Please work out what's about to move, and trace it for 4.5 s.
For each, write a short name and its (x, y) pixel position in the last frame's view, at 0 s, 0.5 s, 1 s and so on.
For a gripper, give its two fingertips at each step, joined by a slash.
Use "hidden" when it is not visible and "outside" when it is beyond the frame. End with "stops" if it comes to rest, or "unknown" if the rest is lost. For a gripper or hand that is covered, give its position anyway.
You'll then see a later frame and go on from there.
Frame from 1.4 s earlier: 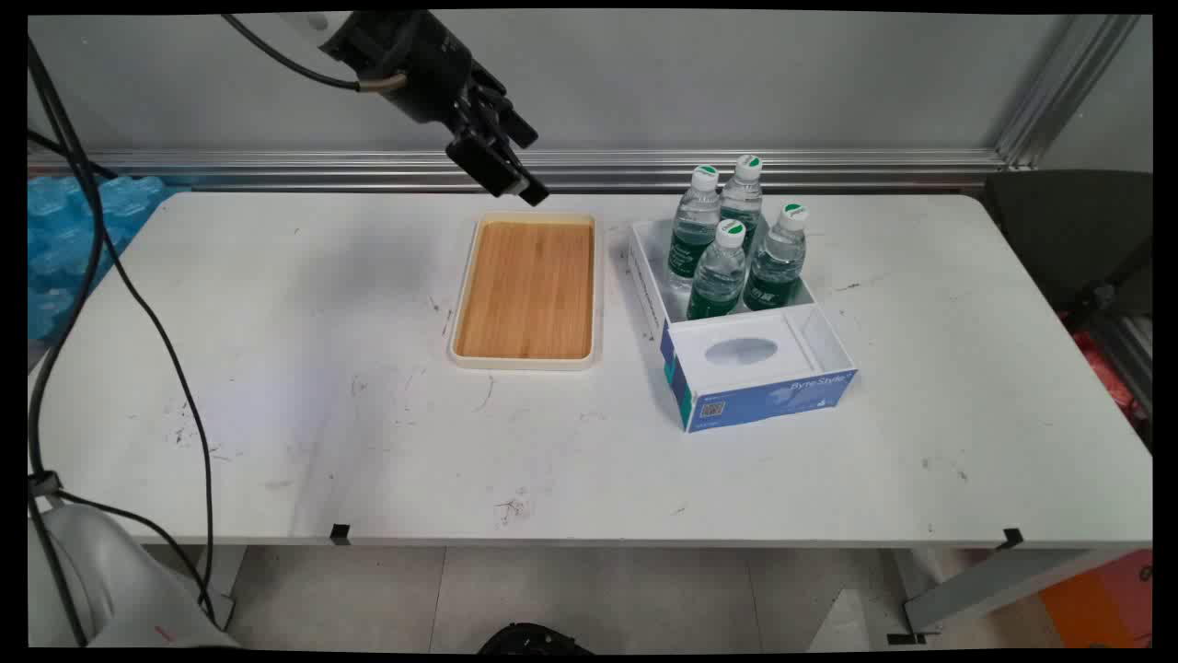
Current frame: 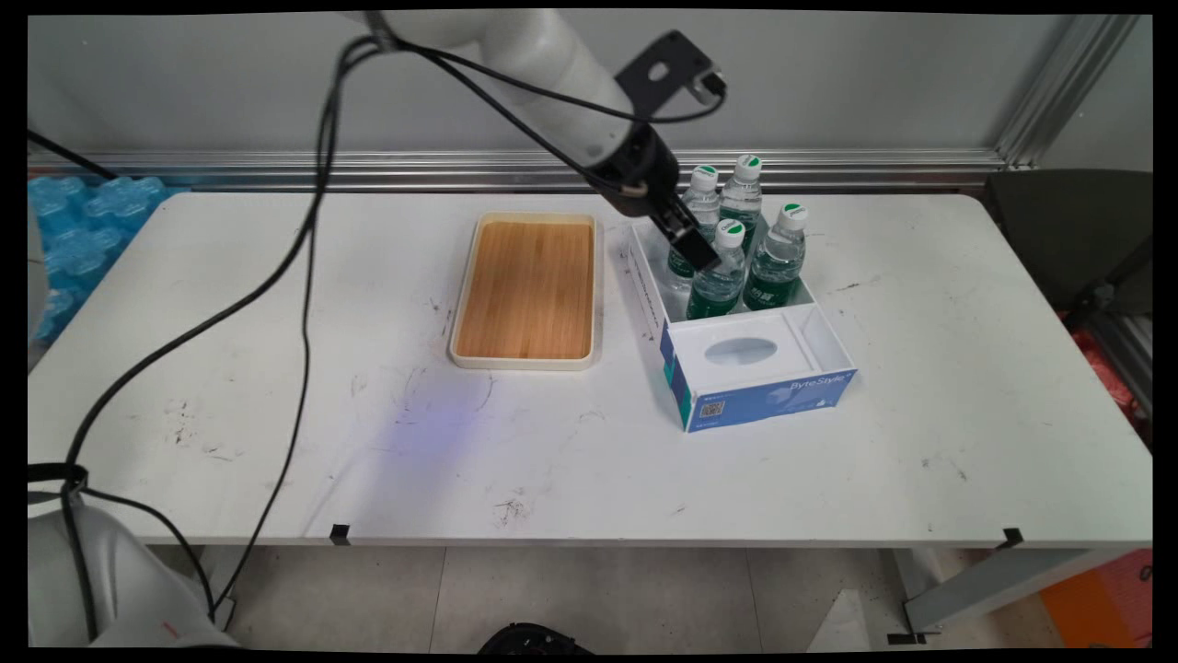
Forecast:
water bottle with green label: (716, 287) (716, 287) (716, 284) (714, 257) (713, 230) (683, 197) (601, 181) (537, 198) (538, 239) (552, 263)
black robot gripper: (710, 265)/(718, 228) (729, 276)/(735, 245) (745, 282)/(749, 256) (743, 255)/(746, 228) (741, 228)/(744, 201) (711, 194)/(713, 166) (626, 176)/(623, 149) (561, 193)/(556, 167) (556, 234)/(553, 208) (571, 263)/(571, 236)

